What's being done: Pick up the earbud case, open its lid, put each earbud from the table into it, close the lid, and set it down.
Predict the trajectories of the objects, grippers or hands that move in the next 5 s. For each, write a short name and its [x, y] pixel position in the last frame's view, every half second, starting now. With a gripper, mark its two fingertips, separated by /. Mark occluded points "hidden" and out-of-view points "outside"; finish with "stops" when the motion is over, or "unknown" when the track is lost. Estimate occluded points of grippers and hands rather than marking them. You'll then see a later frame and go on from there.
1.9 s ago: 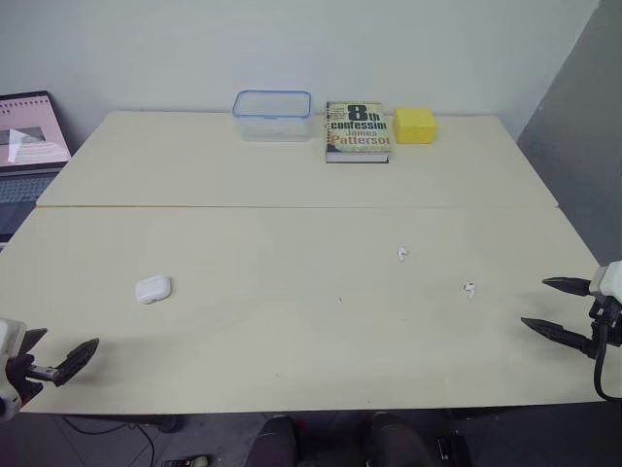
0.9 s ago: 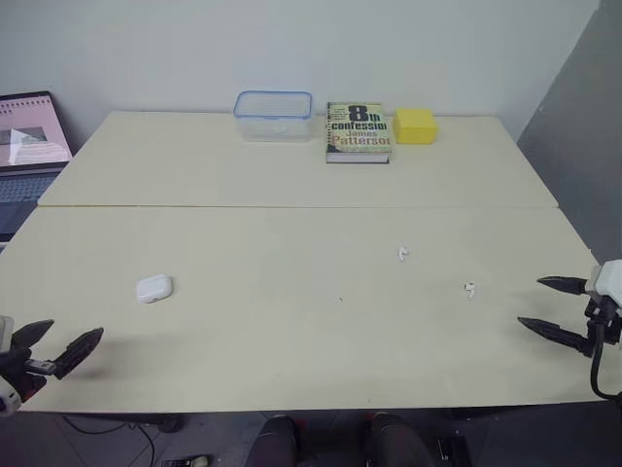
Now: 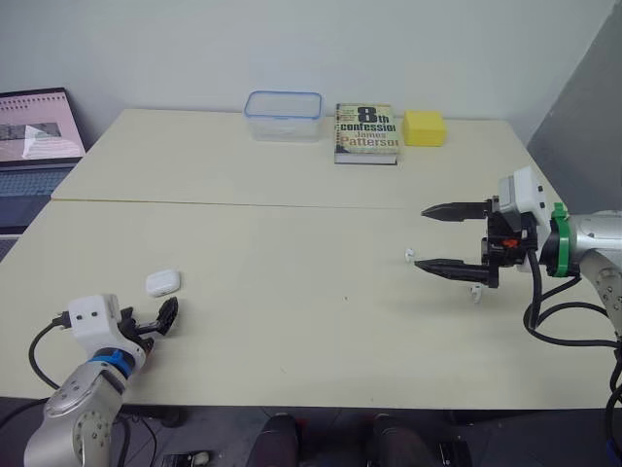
white earbud case: [163, 283] [168, 279] [184, 280] [269, 283] [334, 292] [338, 290] [340, 290] [351, 291] [362, 298] [363, 307] [361, 310]
left gripper: [132, 307]/[175, 297] [145, 288]/[186, 279] [167, 281]/[199, 277] [260, 273]/[284, 294] [333, 272]/[344, 311] [338, 270]/[343, 312] [341, 270]/[345, 312] [324, 284]/[331, 326] [329, 287]/[338, 330] [348, 284]/[356, 330] [355, 294]/[361, 325]
right gripper: [421, 214]/[414, 263] [415, 214]/[408, 264] [409, 221]/[403, 271] [406, 255]/[401, 301] [362, 292]/[347, 319] [348, 291]/[335, 311] [342, 292]/[333, 306] [355, 290]/[348, 305] [367, 292]/[363, 311] [369, 298]/[367, 319] [367, 302]/[366, 322]

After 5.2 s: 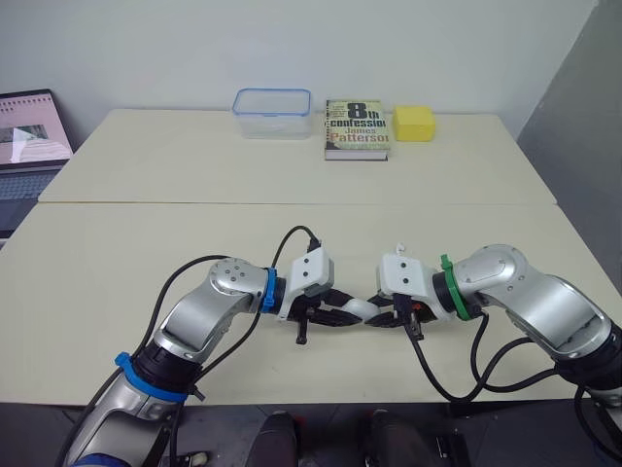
white earbud case: [361, 310] [358, 310] [356, 310] [355, 311] [354, 311] [351, 305] [347, 291] [352, 290] [348, 281] [327, 248] [300, 226]
left gripper: [357, 301]/[363, 320] [356, 300]/[361, 321] [355, 299]/[359, 326] [352, 300]/[358, 329] [351, 302]/[358, 326] [347, 298]/[357, 316] [343, 287]/[356, 301] [348, 288]/[360, 303] [344, 282]/[357, 296] [324, 250]/[338, 259] [298, 231]/[314, 236]
right gripper: [365, 303]/[364, 323] [363, 303]/[362, 323] [362, 302]/[361, 323] [362, 301]/[362, 324] [364, 298]/[365, 328] [367, 283]/[370, 321] [367, 255]/[371, 302] [352, 249]/[354, 294] [365, 234]/[364, 278] [434, 246]/[424, 284] [521, 275]/[499, 307]

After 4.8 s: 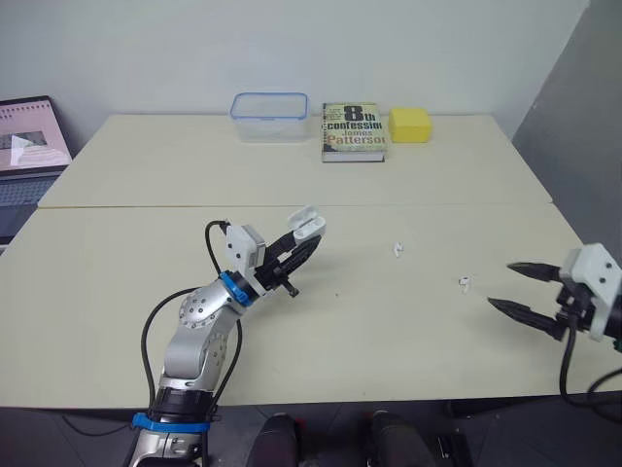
white earbud case: [307, 225] [290, 228] [290, 229] [292, 231] [294, 233] [294, 237] [297, 244] [299, 249] [303, 251] [307, 252] [310, 248]
white earbud: [398, 250] [398, 250] [398, 250] [398, 250] [398, 250] hidden hidden [453, 343] [454, 342] [455, 342] [433, 311]
left gripper: [305, 230]/[321, 235] [288, 233]/[304, 237] [288, 234]/[305, 239] [290, 236]/[307, 241] [292, 238]/[308, 243] [292, 242]/[309, 247] [294, 249]/[311, 255] [296, 255]/[313, 261] [300, 256]/[317, 262] [304, 257]/[321, 263] [307, 254]/[323, 259]
right gripper: [506, 266]/[487, 298] [542, 290]/[518, 320] [469, 246]/[436, 269] [424, 234]/[393, 248] [405, 243]/[384, 249] [408, 265]/[399, 271] [427, 307]/[426, 316] [443, 339]/[449, 353] [447, 331]/[452, 355] [450, 324]/[455, 357] [429, 297]/[431, 323]

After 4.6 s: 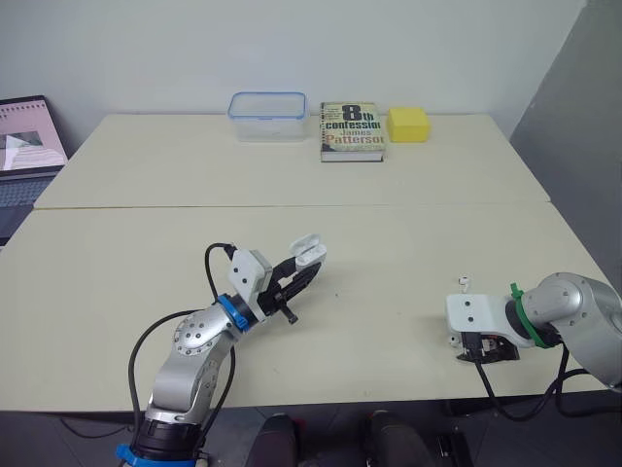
white earbud case: [308, 252] [310, 248] [312, 243] [314, 239] [316, 236] [317, 234] [317, 235] [318, 233] [317, 234] stops
white earbud: [455, 341] [427, 304] [399, 266] [365, 253] [331, 241] [311, 236] [314, 242] [314, 240] [313, 240] stops
left gripper: [305, 257]/[322, 263] [307, 253]/[324, 258] [309, 249]/[326, 254] [311, 246]/[327, 251] [312, 243]/[329, 249] [313, 241]/[330, 247] [314, 241]/[331, 246] [315, 238]/[331, 243] [314, 238]/[331, 243] [313, 240]/[331, 245] [313, 243]/[330, 248]
right gripper: [451, 322]/[456, 357] [423, 291]/[424, 315] [396, 260]/[393, 272] [363, 247]/[358, 259] [330, 235]/[323, 245] [313, 226]/[300, 242] [321, 223]/[294, 252] [416, 234]/[387, 267] [461, 248]/[431, 275] [472, 264]/[440, 277] [475, 283]/[448, 289]

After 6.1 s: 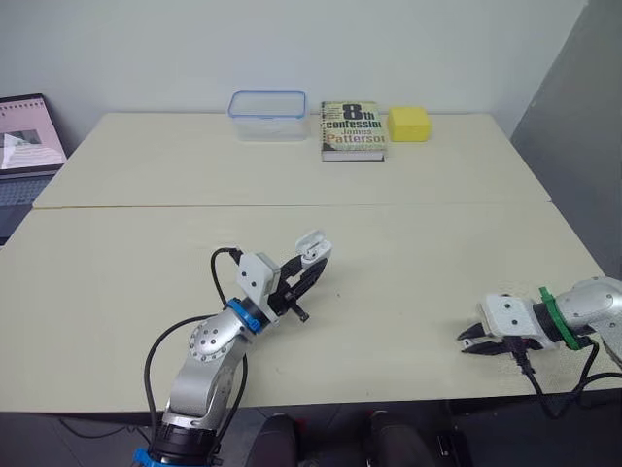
white earbud case: [314, 248] [314, 247] [314, 251] [321, 252] [321, 252] [321, 250] [327, 246] [327, 244] [327, 245] [327, 246] [361, 281]
white earbud: [310, 255] [310, 254] [310, 258] [317, 259] [317, 258] [317, 256] [324, 253] [324, 251] [323, 251] [323, 253] [354, 283]
white earbud: [467, 343] [467, 340] [467, 340] [467, 340] [459, 330] [415, 276] [339, 212] [333, 230] [335, 238] [335, 246] [371, 282]
left gripper: [311, 254]/[328, 259] [311, 253]/[328, 258] [311, 257]/[328, 262] [317, 258]/[333, 263] [317, 257]/[333, 262] [318, 255]/[335, 260] [325, 252]/[341, 256] [325, 250]/[342, 255] [324, 250]/[342, 256] [324, 252]/[340, 258] [356, 281]/[371, 297]
right gripper: [457, 339]/[461, 351] [451, 331]/[461, 353] [460, 316]/[474, 354] [462, 323]/[468, 358] [454, 325]/[456, 338] [410, 271]/[410, 283] [339, 204]/[331, 216] [333, 221]/[325, 232] [338, 227]/[329, 240] [348, 227]/[330, 253] [380, 253]/[374, 266]

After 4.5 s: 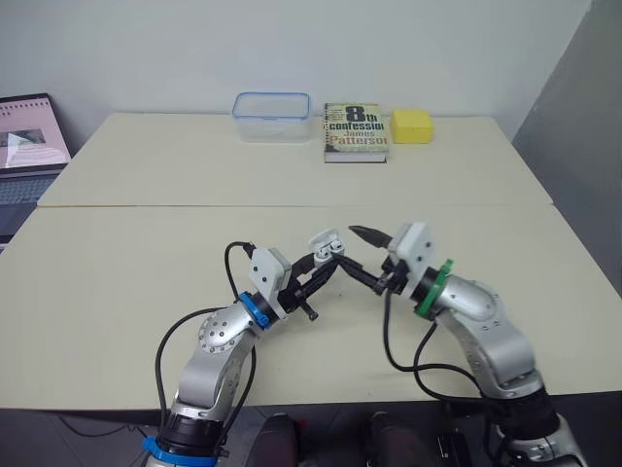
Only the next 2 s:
white earbud case: [327, 246] [361, 281] [382, 305] [371, 306] [357, 302]
white earbud: [323, 253] [354, 283] [373, 302] hidden hidden
white earbud: [335, 246] [371, 282] [393, 304] hidden hidden
left gripper: [324, 252]/[340, 258] [356, 281]/[371, 297] [375, 300]/[389, 321] [368, 303]/[379, 317] [357, 303]/[365, 309]
right gripper: [348, 227]/[330, 253] [380, 253]/[374, 266] [394, 281]/[395, 285] [384, 293]/[385, 298] [384, 286]/[385, 290]

